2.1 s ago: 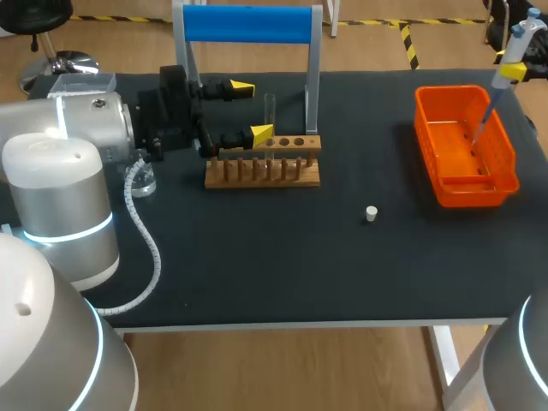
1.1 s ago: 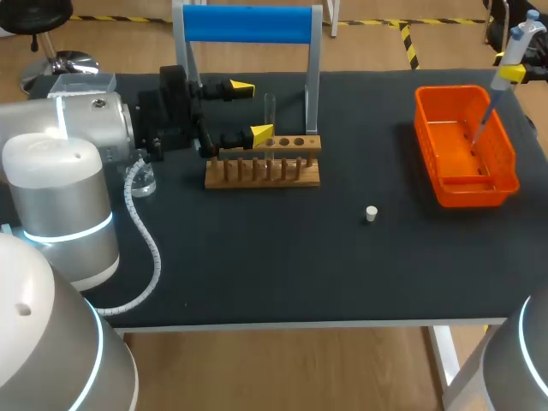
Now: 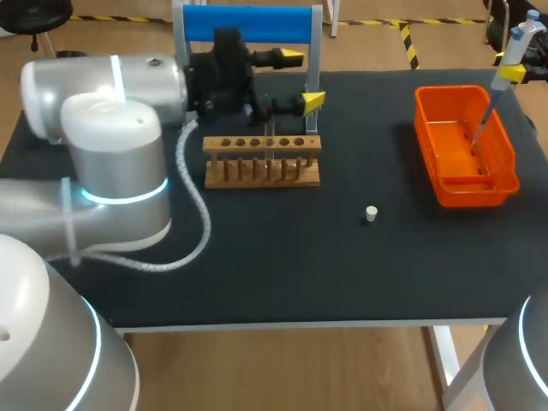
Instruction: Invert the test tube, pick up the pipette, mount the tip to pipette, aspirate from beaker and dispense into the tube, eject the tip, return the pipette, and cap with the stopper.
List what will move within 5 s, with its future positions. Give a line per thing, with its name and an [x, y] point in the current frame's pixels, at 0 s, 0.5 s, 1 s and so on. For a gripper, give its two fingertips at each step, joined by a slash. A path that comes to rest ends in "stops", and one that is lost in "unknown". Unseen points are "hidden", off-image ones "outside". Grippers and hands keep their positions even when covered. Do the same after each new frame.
robot's left gripper: [304, 60]/[321, 94] [374, 29]/[390, 62] [420, 20]/[437, 53] [430, 20]/[448, 52] [430, 20]/[448, 52] [453, 8]/[472, 38] [471, 7]/[482, 25] [476, 16]/[476, 16] [482, 16]/[482, 16] [500, 10]/[500, 10] [513, 11]/[513, 11]

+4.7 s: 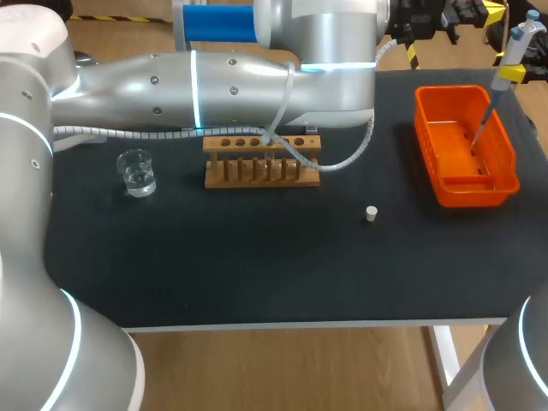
clear pipette tip: [477, 136] [477, 136] [477, 136] [477, 137] [479, 139] [481, 141] [480, 143] [469, 150] [458, 157] [449, 162] [449, 162]
robot's left gripper: [505, 10]/[505, 10] [517, 13]/[517, 13] [523, 15]/[523, 15] [524, 19]/[524, 19] [525, 24]/[525, 24] [521, 27]/[521, 27] [517, 29]/[517, 29] [516, 33]/[516, 33] [516, 28]/[516, 28] [519, 10]/[521, 12] outside/[521, 11]

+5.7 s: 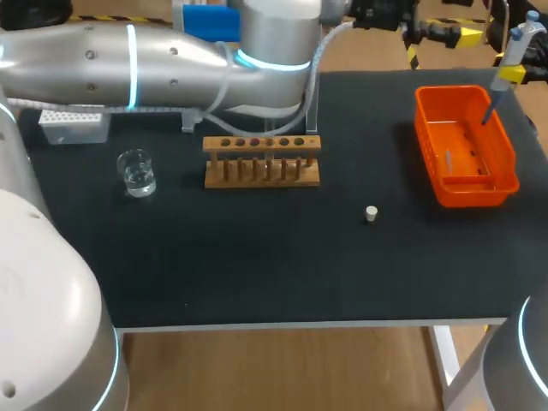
white and blue pipette: [510, 64] [510, 64] [510, 64] [510, 64] [510, 64] [510, 64] [510, 64] [510, 64] [504, 68] [458, 77] [396, 90]
robot's left gripper: [477, 0]/[482, 33] [457, 32]/[465, 66] [447, 40]/[461, 75] [429, 38]/[446, 74] [381, 56]/[398, 90] [337, 71]/[353, 106] [305, 81]/[320, 116] [301, 82]/[315, 116] stops
robot's right gripper: [496, 70]/[492, 62] [496, 70]/[492, 62] [496, 70]/[492, 62] [496, 70]/[492, 62] [496, 70]/[492, 62] [496, 70]/[492, 62] [496, 70]/[492, 62] [496, 70]/[492, 62] [494, 72]/[489, 64] [447, 81]/[442, 73] [382, 99]/[378, 90]

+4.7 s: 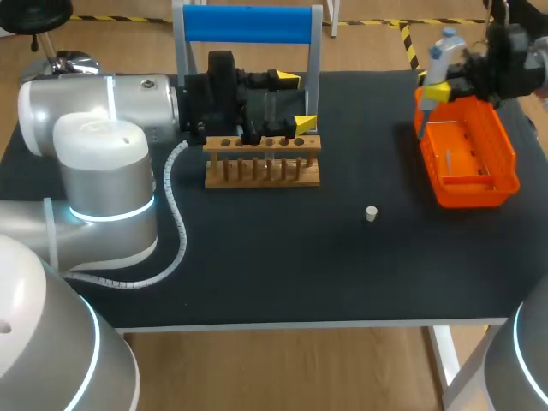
white and blue pipette: [436, 81] [378, 93] [337, 101] [314, 108] [305, 113] [299, 115] stops
robot's left gripper: [301, 82]/[315, 116] [301, 82]/[315, 116] [301, 82]/[315, 116] [301, 82]/[315, 116] [301, 82]/[315, 116] [301, 82]/[315, 116] [301, 82]/[315, 116] [305, 92]/[310, 104] stops
robot's right gripper: [422, 90]/[418, 81] [361, 100]/[358, 91] [318, 111]/[315, 101] [298, 121]/[294, 112] [287, 121]/[284, 112] [284, 125]/[281, 116] [281, 124]/[278, 114] [279, 125]/[276, 116] [281, 131]/[276, 114] [319, 129]/[310, 96] [342, 87]/[342, 56]

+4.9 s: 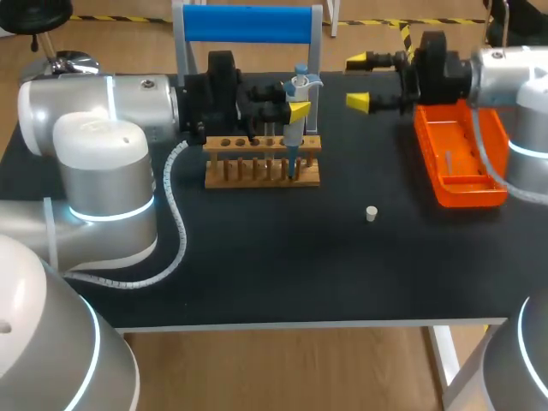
white and blue pipette: [296, 117] [296, 117] [296, 117] [296, 117] [296, 117] [296, 117] [287, 115] [263, 110] [228, 95] [205, 76] [201, 59]
robot's left gripper: [306, 94]/[310, 104] [306, 94]/[310, 103] [306, 94]/[310, 104] [306, 94]/[310, 104] [306, 94]/[310, 104] [306, 94]/[310, 104] [306, 94]/[310, 104] [277, 88]/[282, 97] [233, 76]/[239, 83] [210, 50]/[217, 56] [208, 37]/[216, 42]
robot's right gripper: [343, 99]/[342, 67] [320, 50]/[327, 21] [298, 43]/[307, 15] [286, 40]/[296, 13] [279, 41]/[289, 14] stops

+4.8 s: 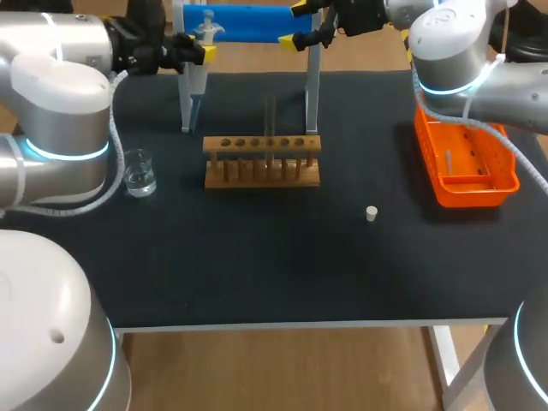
white and blue pipette: [200, 65] [203, 49] [201, 46] [199, 43] [198, 39] stops
robot's left gripper: [207, 43]/[214, 49] [209, 26]/[217, 31] [207, 23]/[216, 27] [204, 21]/[213, 25] [200, 18]/[209, 21] [201, 15]/[211, 18] [202, 17]/[212, 20] [203, 22]/[212, 25] [201, 17]/[210, 20] [201, 13]/[211, 16] [203, 19]/[213, 21]

